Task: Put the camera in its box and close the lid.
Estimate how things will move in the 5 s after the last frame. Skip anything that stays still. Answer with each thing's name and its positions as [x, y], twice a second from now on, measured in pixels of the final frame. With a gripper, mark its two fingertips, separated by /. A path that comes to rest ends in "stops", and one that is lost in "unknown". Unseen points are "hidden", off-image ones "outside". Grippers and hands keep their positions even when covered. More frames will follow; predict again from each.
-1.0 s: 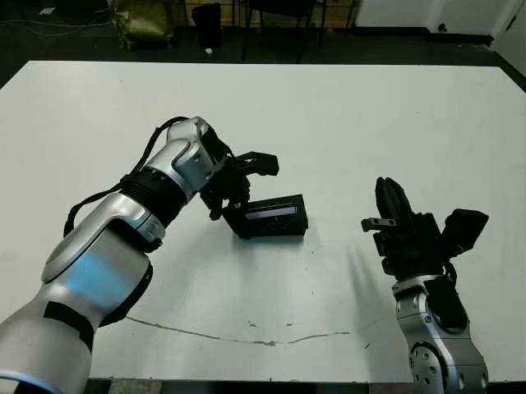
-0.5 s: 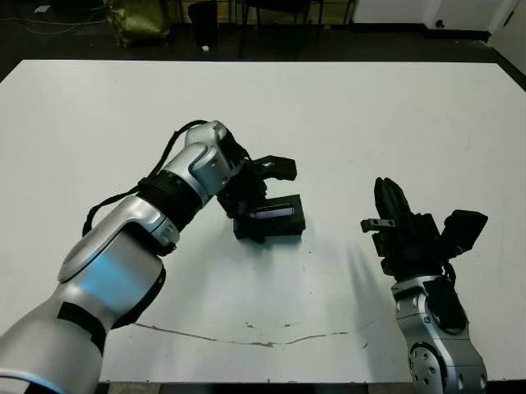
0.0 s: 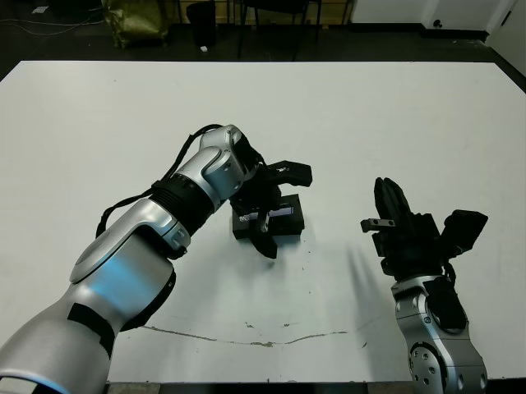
left gripper: [274, 258]/[271, 208] [280, 257]/[278, 207] [287, 251]/[284, 205] [287, 253]/[287, 205] [299, 252]/[298, 205] [308, 241]/[313, 190] [312, 207]/[314, 158] [309, 156]/[283, 124] [271, 195]/[269, 140] [274, 223]/[275, 166] [282, 238]/[280, 186]
right gripper: [362, 226]/[380, 178] [362, 226]/[379, 178] [362, 227]/[378, 179] [362, 227]/[377, 180] [363, 227]/[378, 180] [373, 231]/[381, 174] [385, 237]/[382, 167] [383, 236]/[377, 171] [369, 231]/[376, 183] [368, 226]/[379, 182] [371, 224]/[380, 180]

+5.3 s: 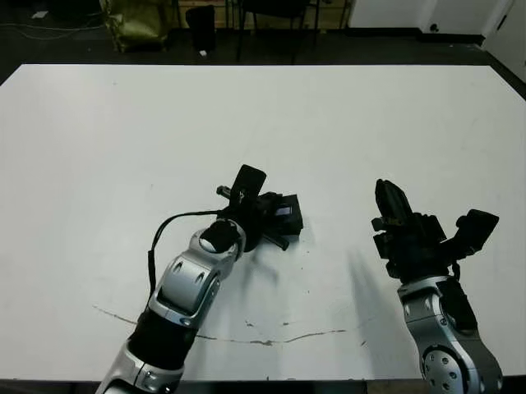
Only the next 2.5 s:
left gripper: [286, 247]/[282, 196] [302, 252]/[296, 201] [312, 255]/[303, 204] [286, 243]/[280, 196] [223, 211]/[226, 169] [174, 186]/[151, 135]

